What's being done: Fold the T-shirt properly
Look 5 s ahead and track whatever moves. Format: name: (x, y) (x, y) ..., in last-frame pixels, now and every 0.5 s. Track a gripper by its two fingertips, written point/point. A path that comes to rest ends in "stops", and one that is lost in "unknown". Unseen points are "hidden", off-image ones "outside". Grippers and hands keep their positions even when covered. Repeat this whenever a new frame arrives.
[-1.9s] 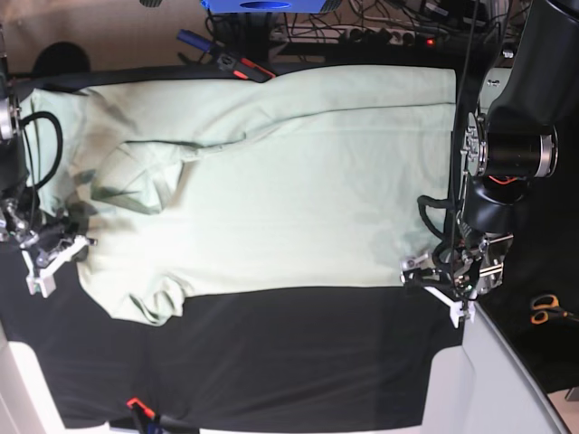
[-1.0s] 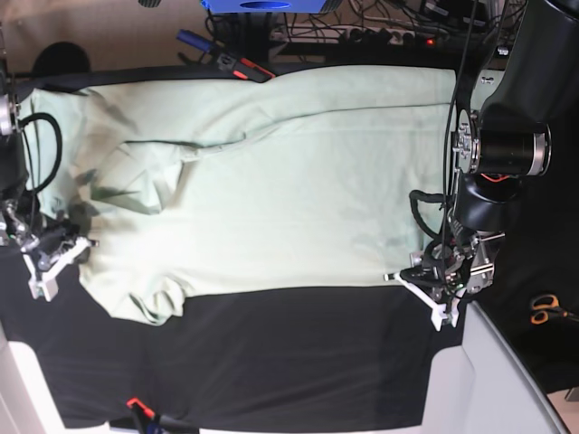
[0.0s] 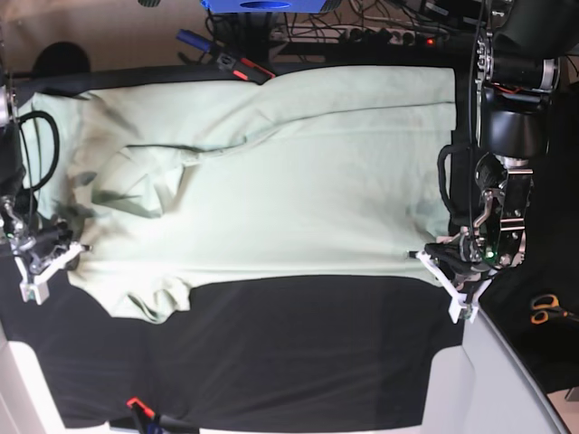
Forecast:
pale green T-shirt: (251, 182) (246, 174) (241, 166) (238, 159) (235, 152) stops
robot's left gripper: (441, 262)/(440, 262) (437, 245)/(436, 244) (430, 214)/(428, 214) (428, 186)/(426, 186) (439, 166)/(437, 166) (446, 161)/(444, 160) stops
robot's right gripper: (76, 261)/(74, 260) (70, 258)/(68, 258) (73, 229)/(72, 229) (72, 217)/(71, 217) (76, 209)/(74, 209) (85, 203)/(81, 202) (76, 249)/(59, 244) (135, 243)/(120, 239) (143, 238)/(129, 232) (148, 246)/(135, 238) (145, 242)/(145, 242)

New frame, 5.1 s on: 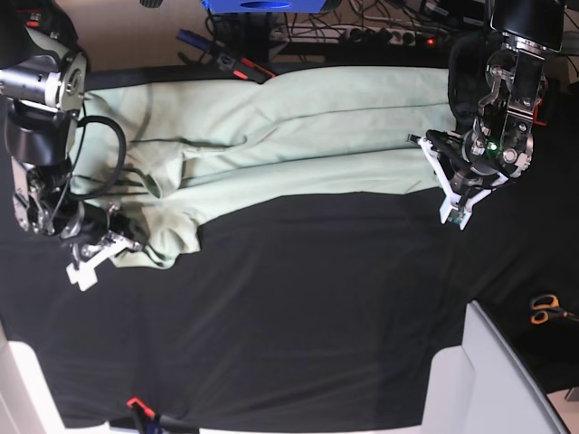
pale green T-shirt: (234, 148) (234, 148) (234, 146) (237, 139) (238, 137) (239, 135) stops
robot's left gripper: (444, 163)/(442, 162) (443, 164)/(442, 163) (437, 162)/(436, 161) (449, 163)/(447, 163) (449, 160)/(447, 159) (445, 149)/(444, 148) (448, 150)/(446, 149) (442, 127)/(441, 126) (439, 122)/(438, 120) (443, 122)/(441, 120) (474, 168)/(449, 142)
robot's right gripper: (146, 242)/(145, 242) (128, 244)/(127, 244) (89, 213)/(88, 212) (94, 148)/(93, 148) (114, 88)/(113, 88) (108, 68)/(107, 68) (105, 91)/(104, 91) (88, 121)/(87, 121) (101, 133)/(100, 133) (110, 136)/(91, 135) (101, 151)/(75, 149)

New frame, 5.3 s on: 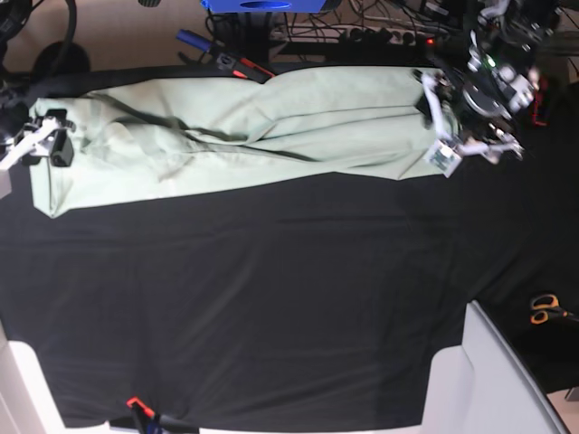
robot's left gripper: (465, 144)/(435, 122) (364, 96)/(364, 96) (419, 105)/(419, 105) (481, 106)/(461, 102) (433, 114)/(433, 114) (442, 100)/(441, 100) (448, 112)/(447, 112) (487, 105)/(487, 105) (496, 114)/(452, 107) (472, 115)/(444, 117) (450, 131)/(422, 132)
robot's right gripper: (70, 160)/(43, 158) (87, 136)/(59, 142) (90, 121)/(63, 127) (89, 123)/(63, 128) (89, 124)/(62, 130) (91, 152)/(57, 161) (49, 160)/(16, 158) (51, 155)/(17, 153) (54, 142)/(20, 140) (57, 133)/(24, 132) (66, 131)/(32, 129)

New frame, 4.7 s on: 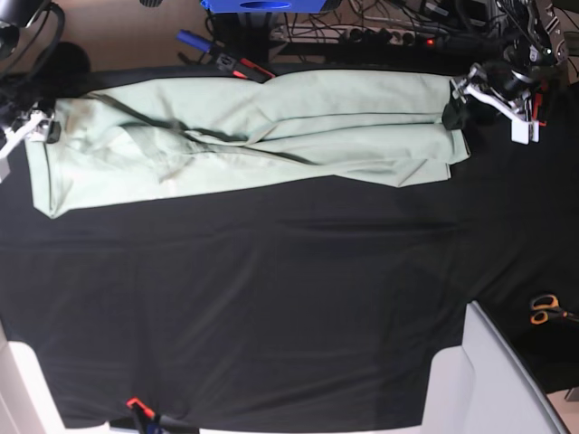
pale green T-shirt: (242, 136) (242, 135) (241, 134) (261, 143) (266, 135) (242, 136) (229, 137) (219, 137) (216, 137) (213, 138) (209, 138)
robot's left gripper: (474, 119)/(445, 121) (442, 138)/(415, 140) (429, 132)/(426, 132) (459, 164)/(456, 163) (469, 138)/(465, 136) (389, 140)/(384, 137) (332, 140)/(328, 136) (277, 141)/(273, 138) (260, 136)/(256, 132) (240, 163)/(216, 141) (223, 171)/(198, 145)

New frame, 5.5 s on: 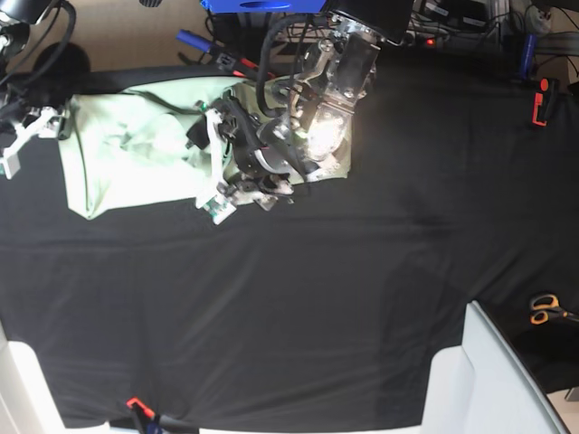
pale green T-shirt: (205, 138) (205, 138) (205, 138) (205, 138) (205, 138) (205, 138) (204, 139) (213, 144) (238, 155) (251, 153) (251, 153)
robot's left gripper: (229, 169)/(196, 135) (199, 162)/(171, 126) (265, 176)/(251, 165) (448, 133)/(448, 133) (407, 120)/(382, 114) (370, 117)/(334, 109) (333, 138)/(301, 135) (321, 156)/(317, 156) (362, 177)/(358, 176) (381, 170)/(367, 168) (432, 185)/(402, 187)
robot's right gripper: (69, 130)/(35, 128) (69, 125)/(35, 124) (77, 128)/(42, 128) (65, 157)/(32, 155) (75, 159)/(46, 153) (73, 150)/(43, 144) (72, 145)/(43, 140) (73, 145)/(43, 140) (73, 145)/(44, 140) (84, 148)/(54, 141) (101, 156)/(70, 150)

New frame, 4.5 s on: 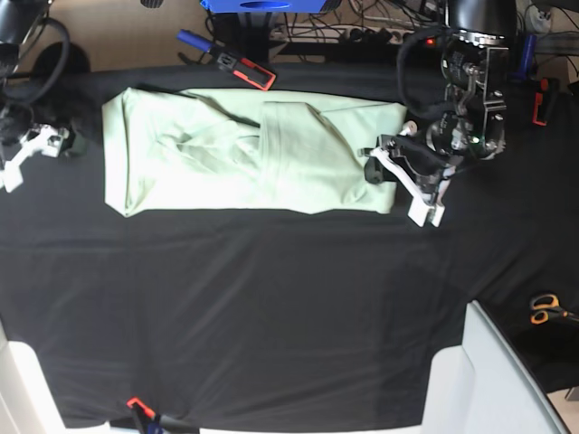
pale green T-shirt: (251, 153) (251, 153) (251, 153) (253, 153) (255, 153) (258, 152) (240, 153) (209, 156) (186, 158) (198, 158) (203, 158)
robot's left gripper: (381, 170)/(367, 168) (432, 185)/(402, 187) (521, 162)/(493, 168) (535, 166)/(507, 172) (534, 165)/(505, 172) (531, 156)/(504, 163) (577, 111)/(549, 109) outside/(554, 105) (577, 108)/(549, 103) outside/(549, 103) (571, 108)/(541, 103)
robot's right gripper: (84, 148)/(54, 141) (101, 156)/(70, 150) (119, 164)/(92, 155) (173, 149)/(144, 145) (172, 140)/(152, 138) (178, 129)/(176, 129) (151, 134)/(149, 134) (99, 147)/(97, 147) (109, 156)/(106, 155) (139, 146)/(136, 145) (145, 167)/(141, 166)

